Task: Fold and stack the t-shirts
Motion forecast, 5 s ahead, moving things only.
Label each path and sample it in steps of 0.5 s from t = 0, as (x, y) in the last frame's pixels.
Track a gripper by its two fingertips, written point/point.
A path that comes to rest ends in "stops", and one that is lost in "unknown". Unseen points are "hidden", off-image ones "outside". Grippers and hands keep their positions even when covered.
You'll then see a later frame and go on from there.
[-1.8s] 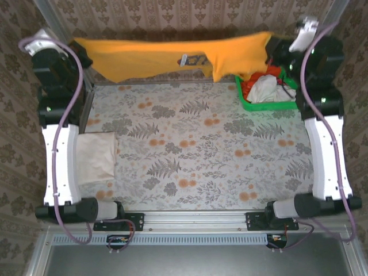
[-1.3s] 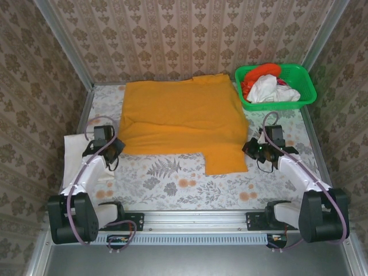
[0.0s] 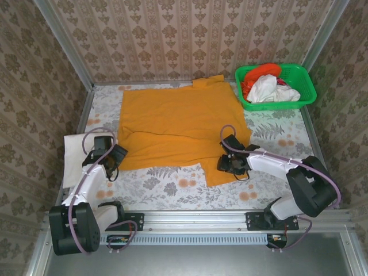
robot's left gripper: (110, 169)/(121, 153) (110, 166)/(121, 151) (114, 165)/(121, 154) (116, 167)/(122, 157) (114, 168)/(120, 156) (117, 169)/(122, 159) (120, 162)/(120, 162) (120, 169)/(120, 169) stops
robot's right gripper: (221, 167)/(231, 170) (215, 182)/(226, 185) (219, 166)/(231, 172) (220, 167)/(232, 172) (220, 168)/(232, 173) (220, 168)/(232, 173) (222, 168)/(234, 173) (238, 171)/(246, 175) (238, 172)/(245, 175) (237, 168)/(244, 171) (237, 168)/(244, 171)

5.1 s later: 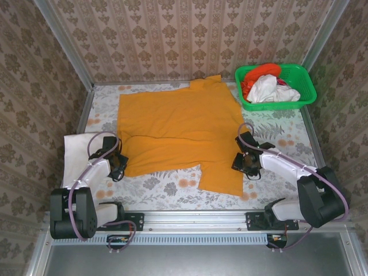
orange t-shirt: (185, 133) (185, 133) (186, 133) (185, 126) (182, 117) (182, 116) (182, 114) (182, 113) (182, 112) (182, 112) (184, 115)
robot's left gripper: (121, 168)/(121, 168) (121, 168)/(121, 168) (120, 166)/(120, 166) (117, 153)/(117, 153) (114, 147)/(114, 147) (114, 134)/(114, 134) (115, 130)/(115, 130) (117, 124)/(117, 124) (118, 121)/(119, 119) (120, 125)/(132, 111) (131, 132)/(142, 119)
robot's right gripper: (236, 167)/(244, 171) (241, 175)/(242, 175) (244, 168)/(244, 168) (245, 151)/(245, 151) (242, 129)/(242, 129) (236, 115)/(236, 115) (233, 105)/(233, 105) (234, 105)/(234, 105) (233, 103)/(235, 104) (221, 109)/(235, 113) (223, 126)/(238, 132)

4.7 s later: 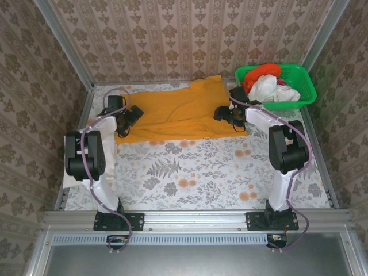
orange t-shirt: (182, 112) (186, 117) (193, 129) (194, 131) (194, 131) (194, 131) (194, 131) (194, 131) (195, 136) (197, 143) (198, 150)
robot's left gripper: (128, 129)/(140, 115) (131, 136)/(143, 123) (139, 151)/(153, 139) (139, 152)/(153, 141) (138, 152)/(152, 141) (137, 152)/(152, 141) (137, 152)/(152, 141) (137, 152)/(152, 140) (139, 146)/(154, 135) (140, 152)/(155, 142) (137, 160)/(153, 149)
robot's right gripper: (218, 117)/(232, 121) (229, 132)/(244, 139) (247, 148)/(261, 158) (225, 150)/(236, 149) (230, 155)/(230, 155) (223, 156)/(231, 155) (225, 155)/(225, 155) (212, 155)/(216, 154) (218, 136)/(230, 140) (226, 148)/(237, 154) (230, 153)/(242, 159)

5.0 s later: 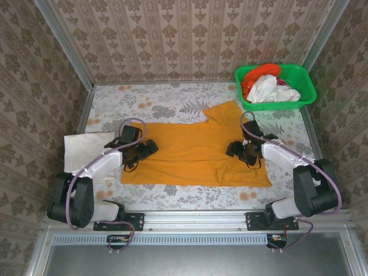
robot's left gripper: (137, 160)/(154, 149) (130, 126)/(142, 116) (130, 125)/(137, 120) (133, 124)/(135, 123) (134, 125)/(134, 125) (132, 128)/(132, 128) (131, 136)/(131, 136) (131, 128)/(131, 128) (132, 129)/(132, 129) stops
robot's right gripper: (230, 154)/(242, 160) (226, 130)/(239, 135) (226, 134)/(239, 139) (227, 138)/(239, 143) (229, 125)/(241, 128) (221, 150)/(233, 151) (228, 164)/(240, 165) (235, 122)/(245, 125) (237, 117)/(243, 119) (235, 115)/(241, 117) (230, 118)/(238, 120)

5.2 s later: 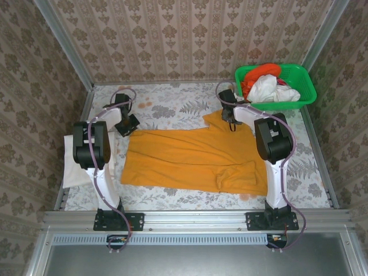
orange t-shirt: (198, 156) (198, 156) (198, 156) (198, 156) (197, 155) (195, 153) (195, 159) (195, 166) stops
robot's left gripper: (133, 131)/(133, 131) (133, 130)/(133, 130) (132, 130)/(132, 130) (132, 130)/(132, 130) (131, 127)/(131, 127) (129, 120)/(129, 120) (128, 134)/(128, 134) (128, 144)/(128, 144) (128, 153)/(128, 153) (127, 164)/(127, 164) (120, 170)/(130, 162)
robot's right gripper: (230, 116)/(237, 118) (230, 118)/(234, 118) (227, 119)/(235, 121) (228, 122)/(228, 122) (232, 115)/(232, 115) (237, 113)/(237, 113) (244, 135)/(244, 135) (253, 154)/(253, 154) (257, 162)/(257, 162) (254, 173)/(254, 173) (245, 172)/(258, 174)

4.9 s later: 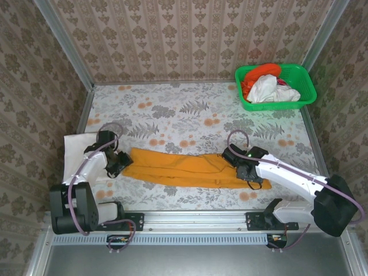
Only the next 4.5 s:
robot's left gripper: (122, 170)/(129, 164) (130, 152)/(146, 143) (135, 162)/(149, 151) (131, 166)/(145, 154) (129, 166)/(144, 155) (128, 166)/(143, 155) stops
robot's right gripper: (246, 173)/(257, 175) (243, 157)/(254, 161) (241, 156)/(250, 160) (228, 137)/(241, 139) (225, 151)/(226, 151) (215, 151)/(215, 151) (212, 146)/(225, 143) (215, 156)/(220, 154) (215, 142)/(215, 142) (209, 151)/(217, 148)

